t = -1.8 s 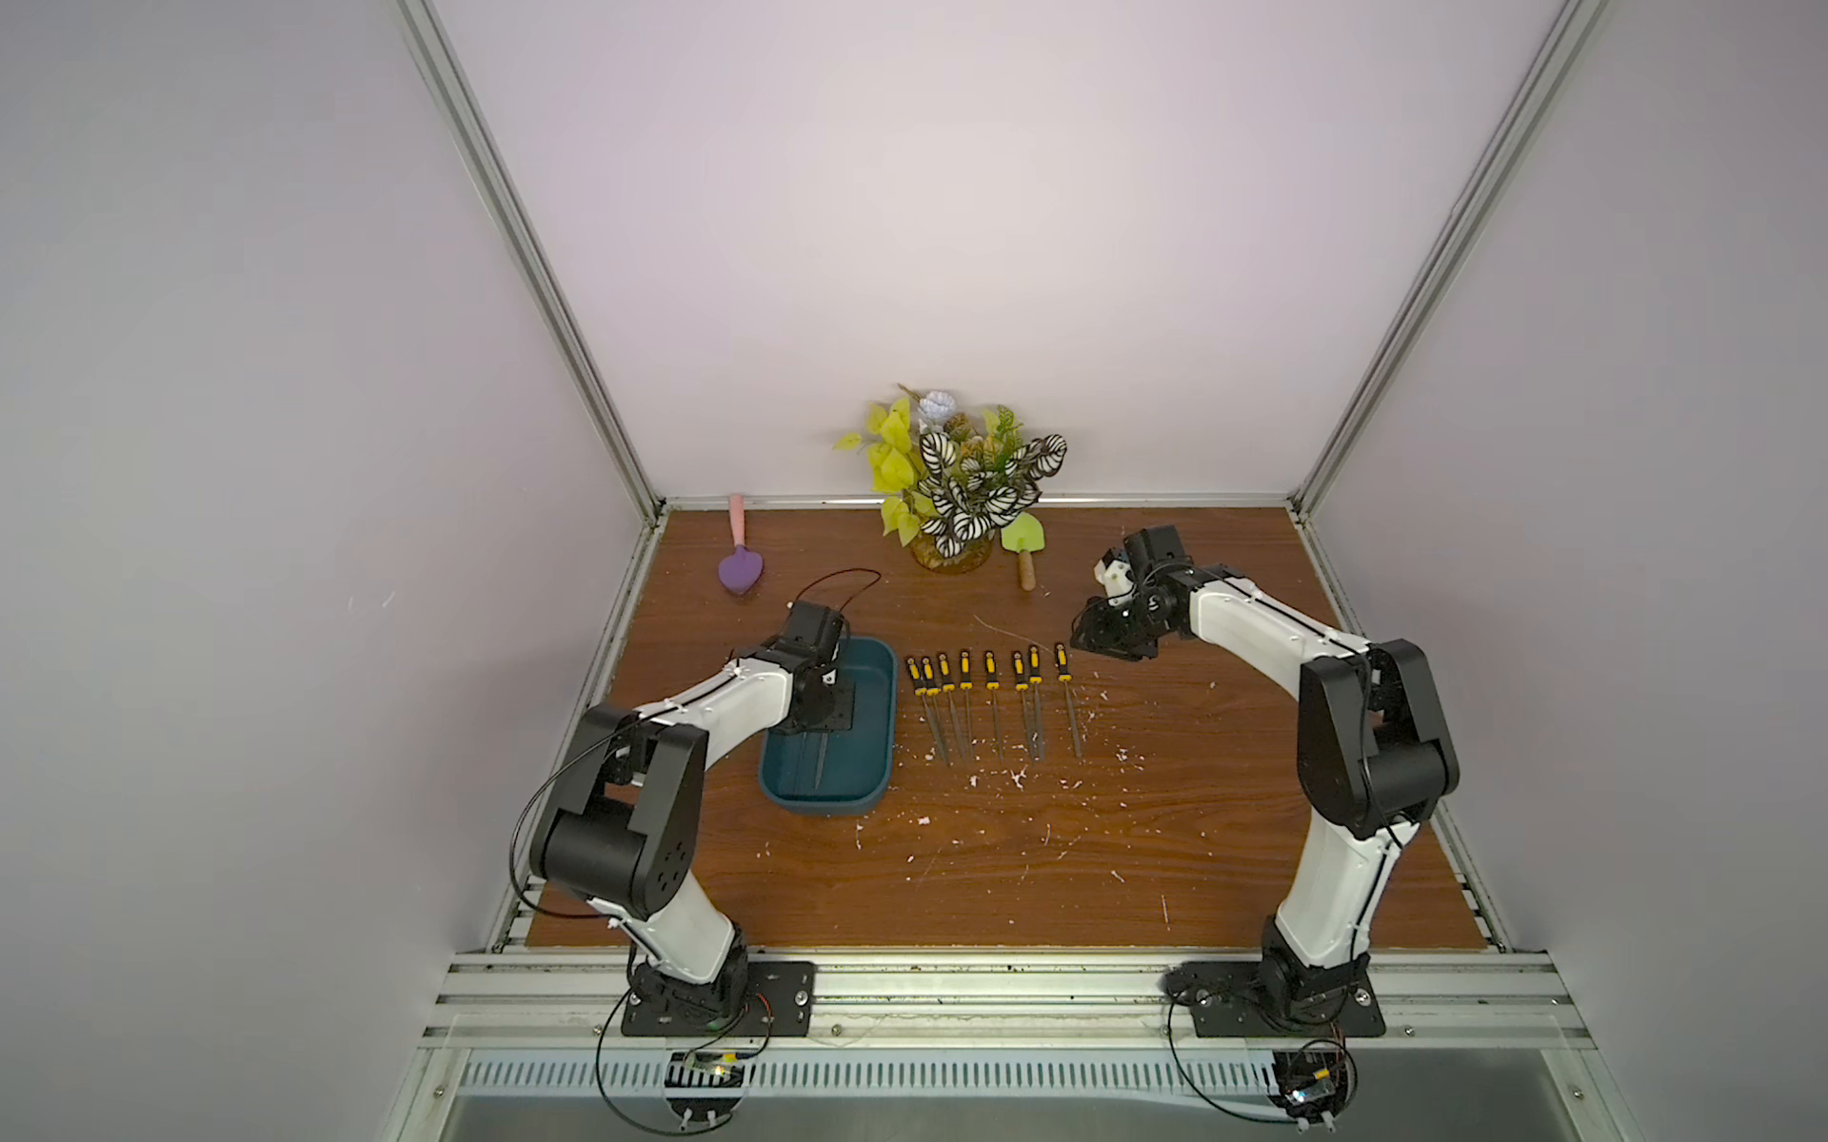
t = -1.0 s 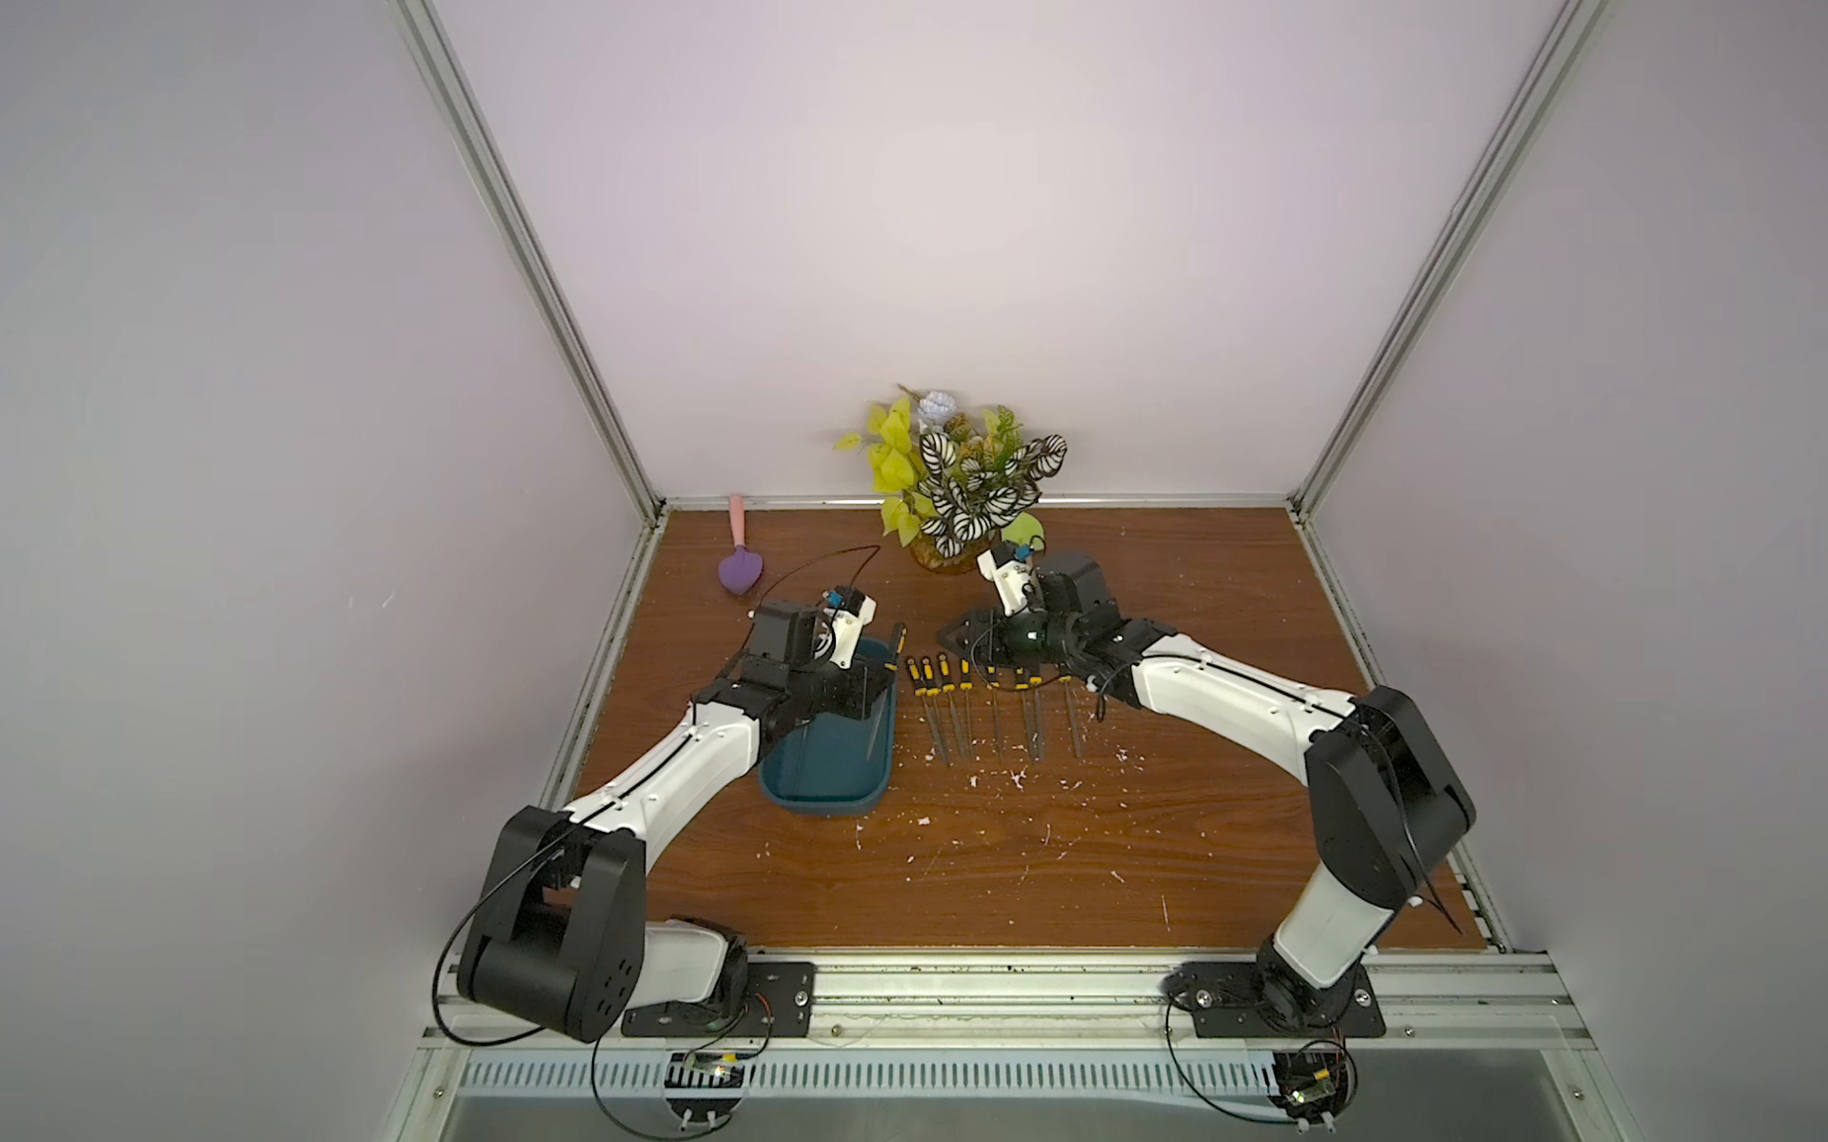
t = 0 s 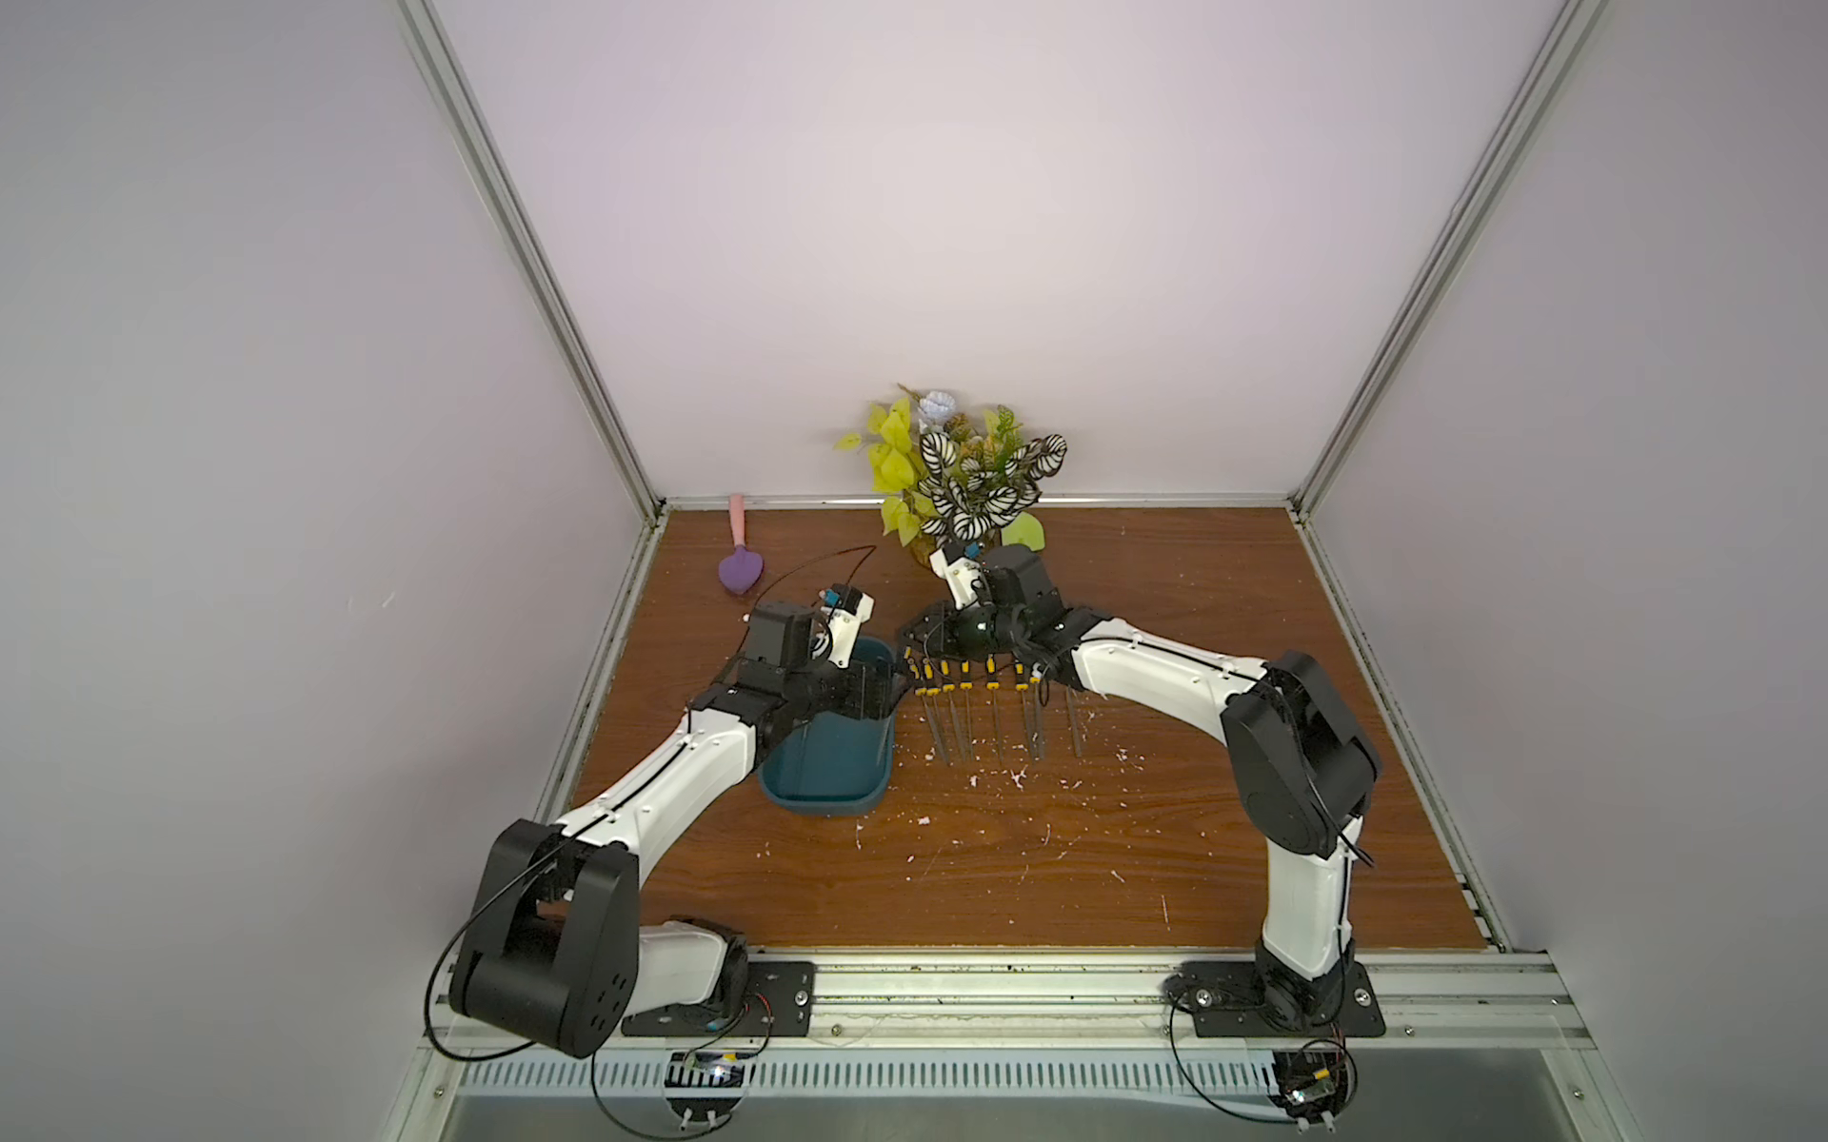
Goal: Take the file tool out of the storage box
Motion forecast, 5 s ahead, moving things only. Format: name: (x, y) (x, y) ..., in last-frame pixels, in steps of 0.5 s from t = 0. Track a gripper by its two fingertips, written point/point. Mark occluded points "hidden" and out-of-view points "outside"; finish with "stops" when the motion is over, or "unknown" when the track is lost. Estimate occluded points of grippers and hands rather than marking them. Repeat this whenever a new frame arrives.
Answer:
teal storage box: (828, 722) (885, 722) (885, 722) (885, 722) (885, 722) (869, 736) (849, 717) (827, 709) stops
file with yellow-black handle: (908, 677) (1071, 642) (1097, 654) (1131, 691) (1108, 691) (1105, 693) (1101, 694) stops
file with yellow-black handle: (800, 739) (848, 711) (848, 711) (840, 682) (840, 680) (872, 733) (864, 725) (846, 715) stops
robot's left gripper: (870, 667)/(913, 676) (842, 666)/(899, 674) (822, 682)/(875, 681) (809, 722)/(852, 712) (810, 736)/(839, 729) (814, 731)/(818, 730) (789, 699)/(792, 699) (769, 694)/(777, 694) (755, 683)/(788, 681) (761, 662)/(797, 657) (770, 671)/(805, 665)
robot's right gripper: (901, 631)/(907, 632) (1073, 589)/(1079, 592) (1099, 600)/(1105, 602) (1124, 633)/(1132, 634) (1098, 639)/(1107, 640) (1097, 640)/(1105, 641) (1089, 642)/(1097, 643) (1082, 636)/(1090, 637) (1074, 640)/(1089, 642) (1069, 628)/(1090, 630) (933, 694)/(951, 691)

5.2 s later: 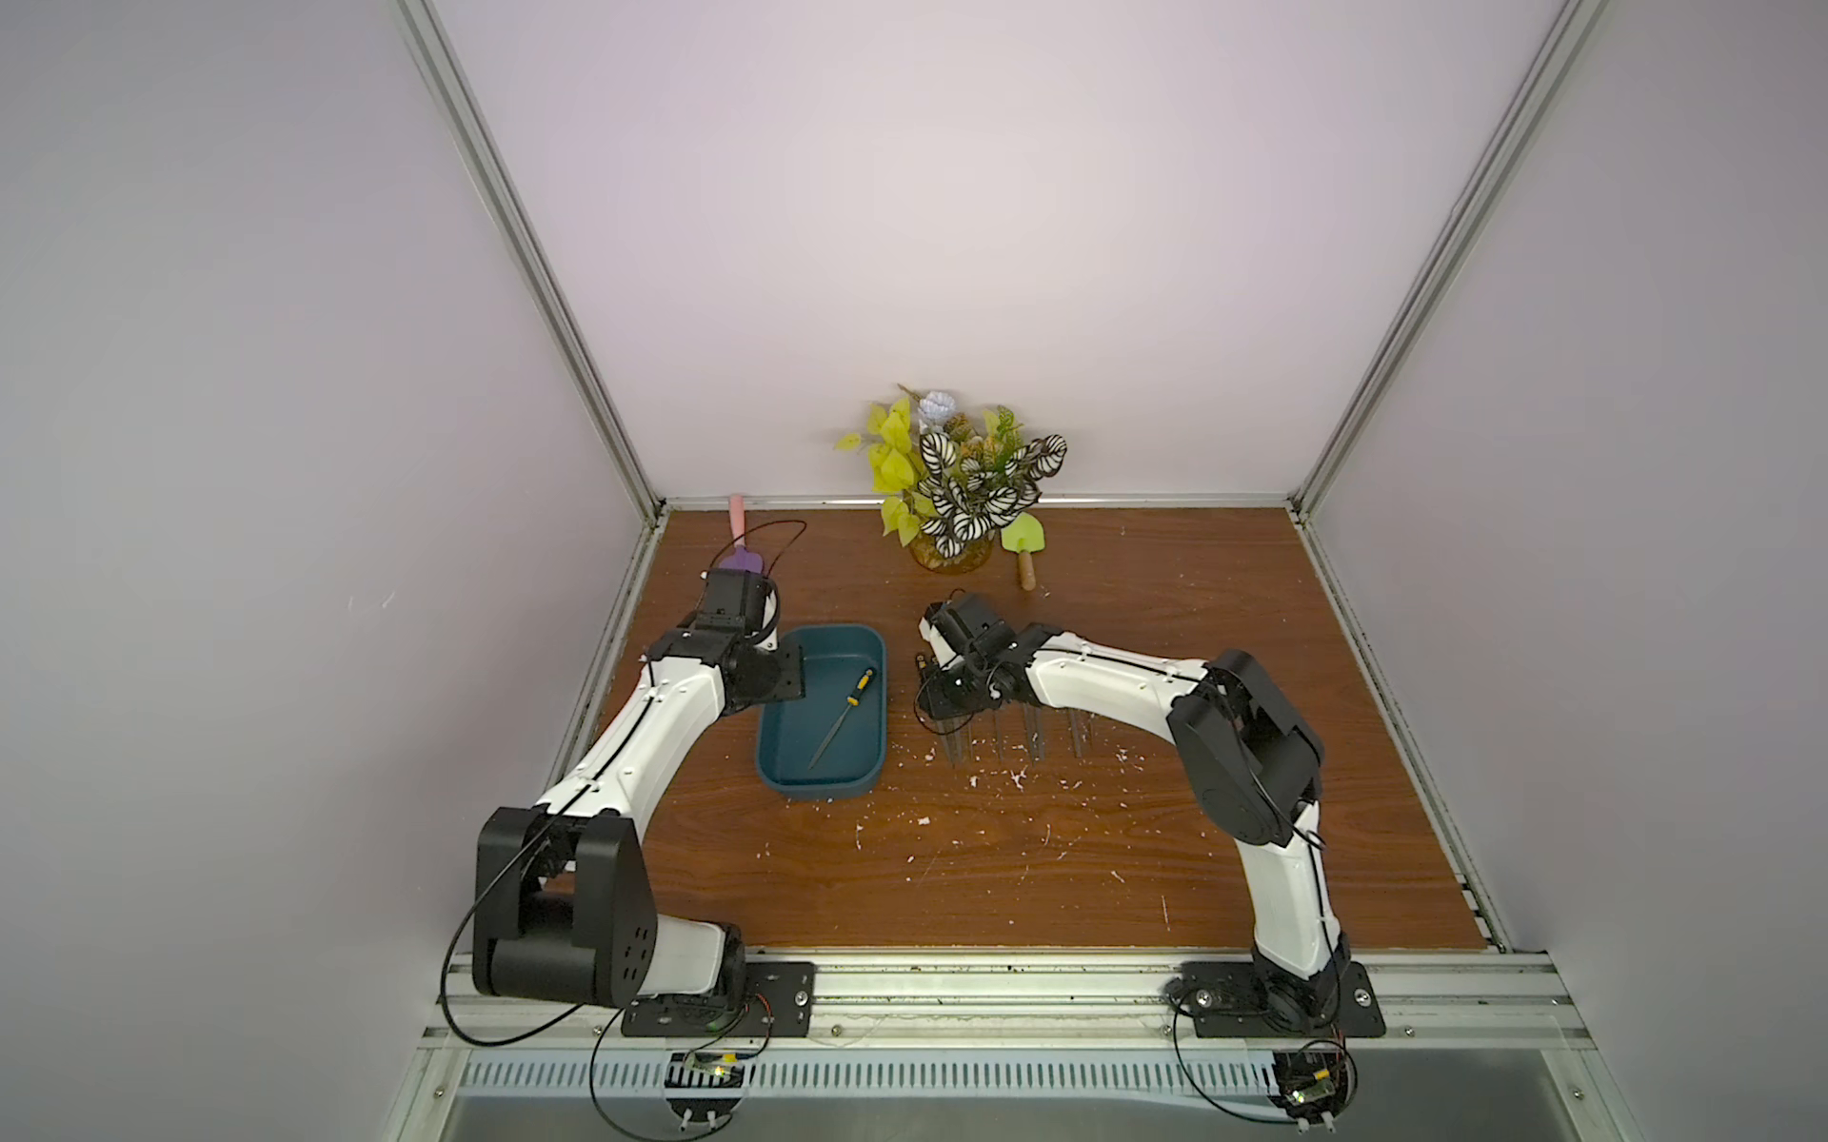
robot's left gripper: (771, 681)/(805, 674) (770, 689)/(804, 683) (770, 694)/(804, 688) (769, 695)/(802, 690) (768, 700)/(801, 695) (768, 700)/(801, 695) (768, 701)/(801, 696) (767, 708)/(800, 703) (768, 710)/(801, 704) (768, 708)/(801, 702) (802, 702)/(824, 700)
robot's right gripper: (921, 699)/(935, 697) (913, 687)/(926, 685) (918, 693)/(933, 691) (915, 699)/(929, 697) (898, 703)/(914, 702) (901, 699)/(907, 698) (900, 697)/(900, 697) (912, 692)/(912, 692) (921, 691)/(921, 691) (916, 687)/(928, 689) (945, 609)/(960, 611)

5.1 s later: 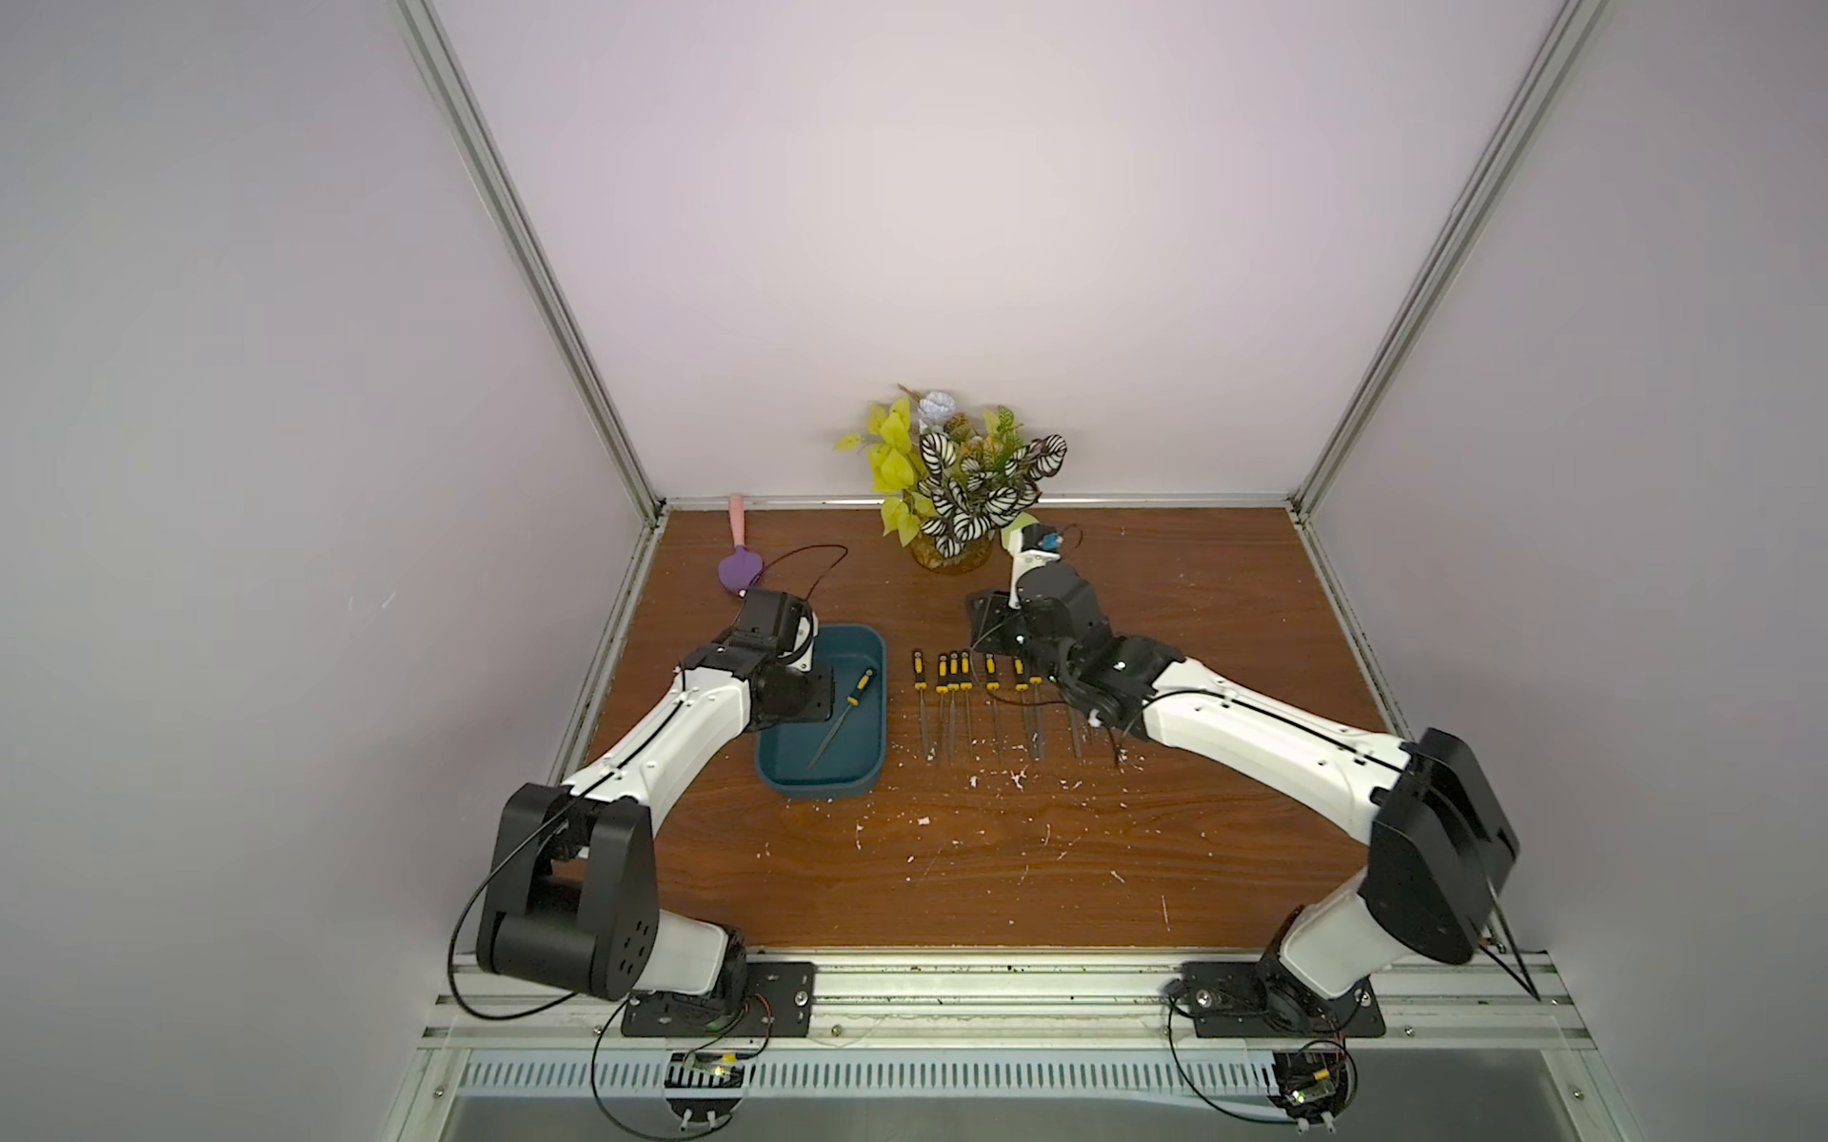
file with yellow-black handle: (843, 714) (843, 714) (851, 694) (863, 666) (882, 644) (921, 654) (927, 656) (981, 641) (1059, 657) (1116, 699) (1120, 702)
robot's left gripper: (811, 700)/(833, 697) (835, 713)/(861, 711) (842, 706)/(858, 705) (846, 702)/(847, 702) (891, 630)/(891, 630) (923, 656)/(924, 656) (925, 656)/(925, 656) (912, 657)/(936, 655) (831, 641)/(886, 639) (816, 644)/(874, 642) (813, 648)/(873, 646)
robot's right gripper: (971, 595)/(988, 597) (1081, 595)/(1105, 601) (1087, 601)/(1112, 607) (1086, 600)/(1112, 606) (1026, 615)/(1044, 618) (969, 610)/(971, 604) (928, 619)/(928, 616) (972, 611)/(973, 612) (1112, 606)/(1120, 607) (1109, 657)/(1117, 658) (1110, 658)/(1120, 660)

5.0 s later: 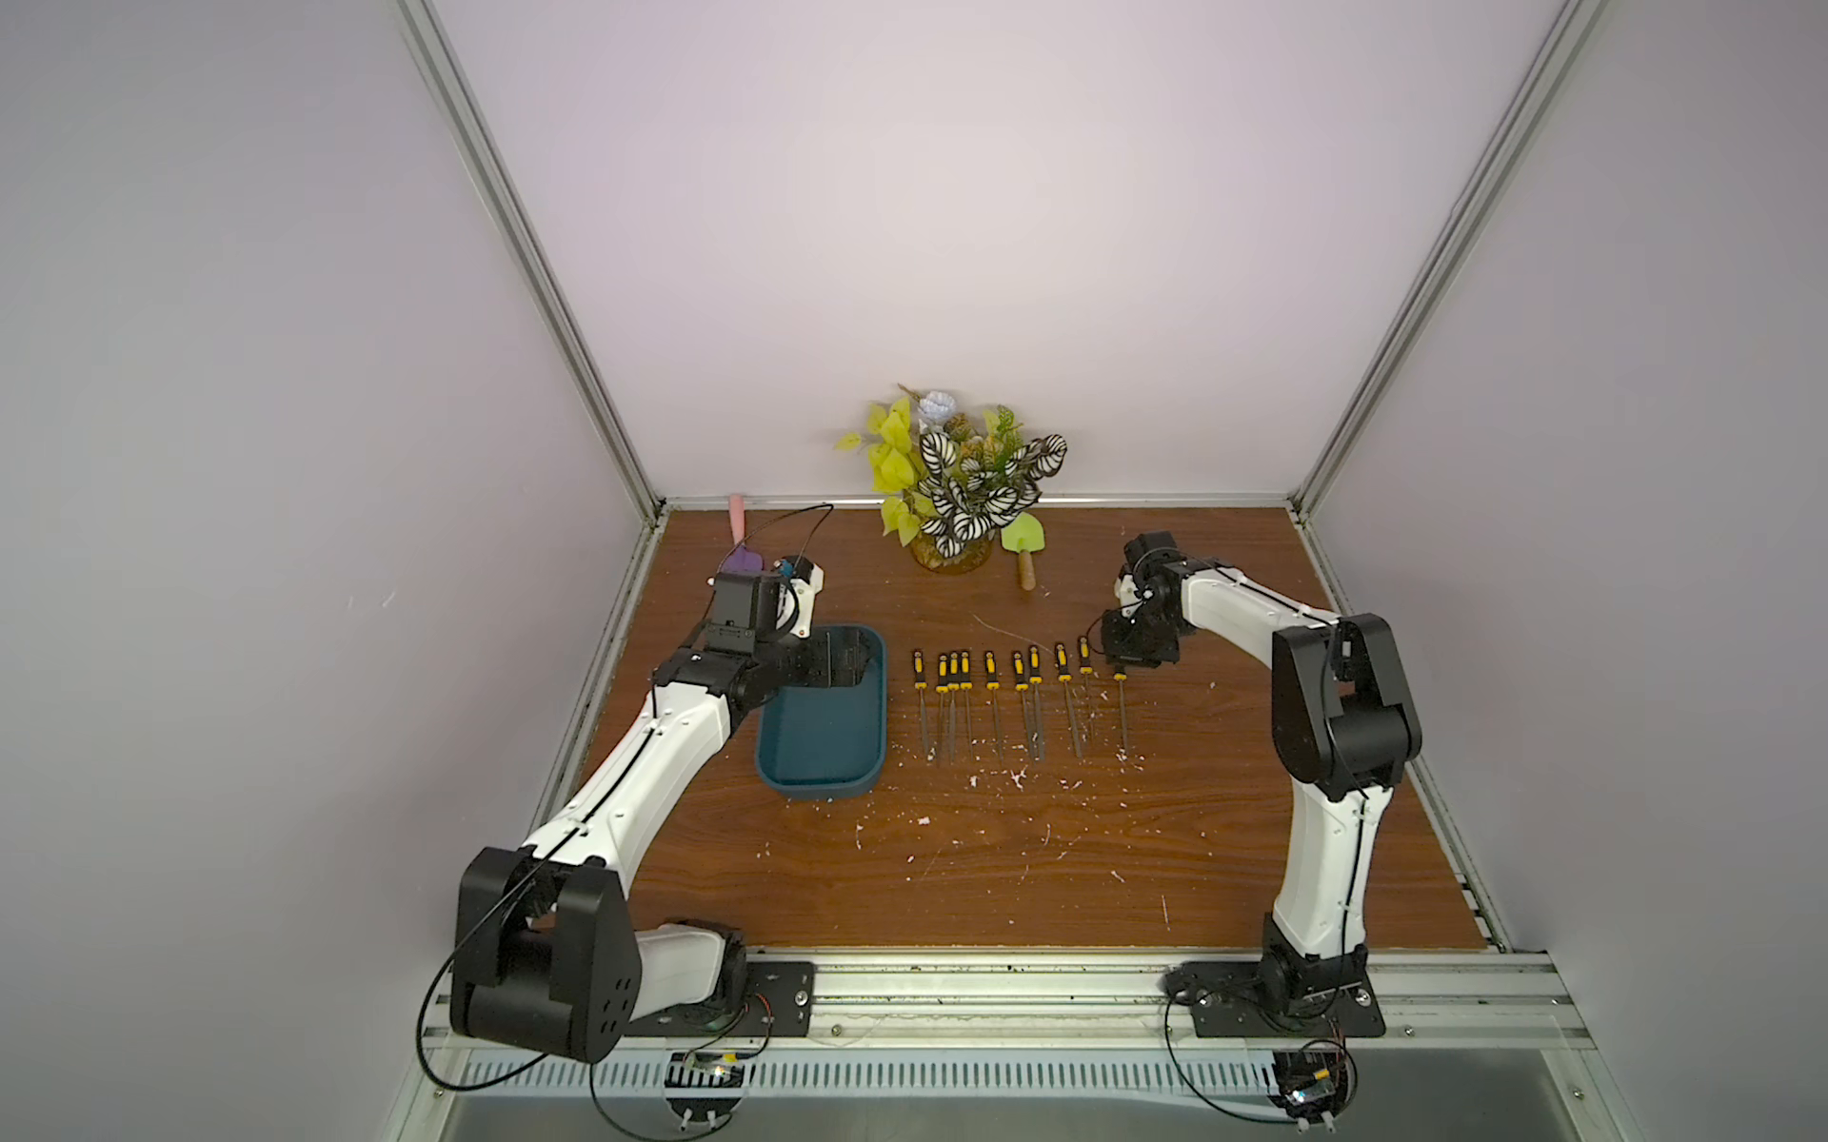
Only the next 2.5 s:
robot's left gripper: (813, 648)/(873, 646) (795, 642)/(859, 640) (722, 668)/(795, 663) stops
robot's right gripper: (1109, 658)/(1120, 660) (1103, 647)/(1130, 650) (1190, 612)/(1259, 626) (1215, 662)/(1289, 671) (1208, 677)/(1281, 687) (1204, 655)/(1275, 664)

